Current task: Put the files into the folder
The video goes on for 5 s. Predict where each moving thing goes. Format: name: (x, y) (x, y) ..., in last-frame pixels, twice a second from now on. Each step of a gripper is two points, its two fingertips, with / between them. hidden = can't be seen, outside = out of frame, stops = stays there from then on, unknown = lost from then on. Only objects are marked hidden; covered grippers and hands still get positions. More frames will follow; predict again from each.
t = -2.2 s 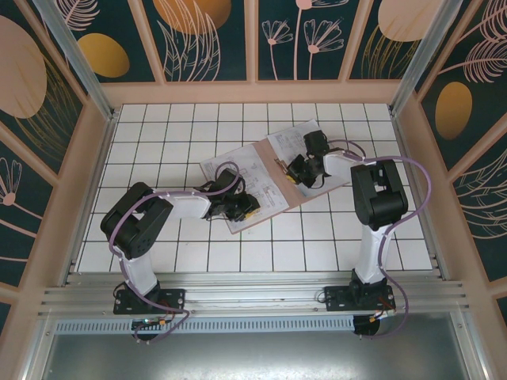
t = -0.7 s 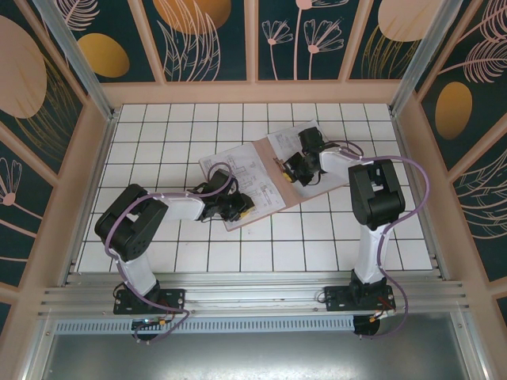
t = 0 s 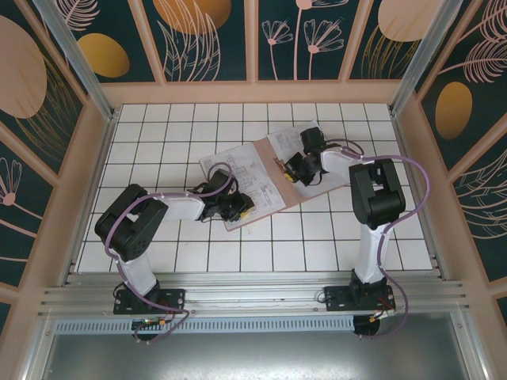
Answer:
pink folder: (273, 173) (273, 173) (273, 173) (274, 173) (275, 174) (276, 174) (275, 175) (273, 176) (263, 178) stops
stack of printed papers: (308, 159) (308, 159) (308, 159) (309, 160) (311, 161) (312, 162) (312, 165) (311, 170) (303, 180) stops
robot's left gripper: (247, 211)/(252, 207) (247, 211)/(252, 207) (247, 211)/(252, 207) (247, 211)/(252, 207) (247, 211)/(252, 207) (247, 211)/(252, 207) (247, 211)/(252, 207) (232, 207)/(237, 204) (217, 200)/(223, 198) (214, 186)/(227, 180) (186, 183)/(201, 172)
robot's right gripper: (289, 178)/(289, 178) (289, 178)/(290, 179) (290, 181)/(290, 181) (288, 180)/(289, 180) (287, 178)/(288, 178) (287, 179)/(291, 184) (286, 173)/(291, 180) (290, 168)/(295, 176) (289, 176)/(294, 184) (270, 184)/(276, 191) (259, 190)/(265, 197)

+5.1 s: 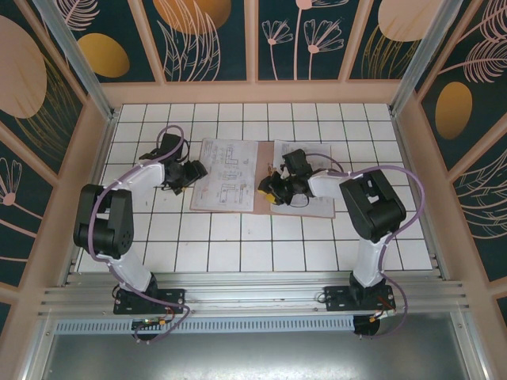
pink folder: (263, 178) (263, 178) (263, 178) (263, 178) (263, 176) (264, 174) (262, 174) (259, 174) (270, 174) (280, 175) (287, 177)
stack of printed papers: (303, 180) (303, 180) (303, 180) (303, 180) (303, 180) (303, 180) (301, 179) (294, 181) stops
robot's left gripper: (187, 186)/(202, 175) (188, 190)/(205, 180) (191, 193)/(207, 184) (192, 194)/(206, 186) (194, 186)/(204, 180) (206, 181)/(210, 178) (206, 181)/(206, 181) (199, 176)/(199, 176) (211, 165)/(211, 165) (263, 163)/(266, 163) (302, 186)/(314, 183)
robot's right gripper: (259, 191)/(265, 197) (260, 194)/(267, 199) (260, 194)/(267, 199) (260, 194)/(266, 199) (260, 194)/(267, 199) (260, 194)/(267, 199) (262, 187)/(271, 194) (309, 179)/(316, 188) (308, 180)/(315, 189) (305, 178)/(312, 186) (319, 174)/(327, 183)

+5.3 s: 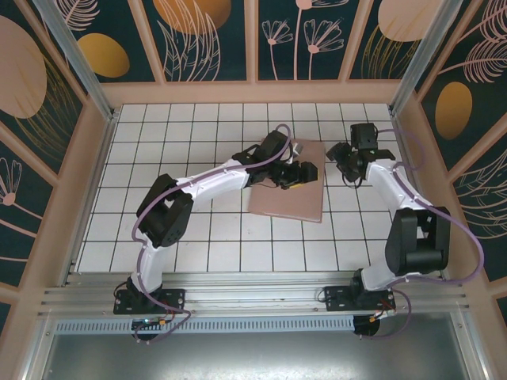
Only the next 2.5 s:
robot's left gripper: (303, 182)/(317, 178) (231, 142)/(257, 133) (173, 172)/(204, 168) (142, 174)/(172, 166) (128, 184)/(155, 175) (129, 187)/(157, 179)
robot's right gripper: (332, 156)/(344, 170) (348, 142)/(370, 160) (349, 165)/(376, 174) (350, 170)/(376, 178) stops

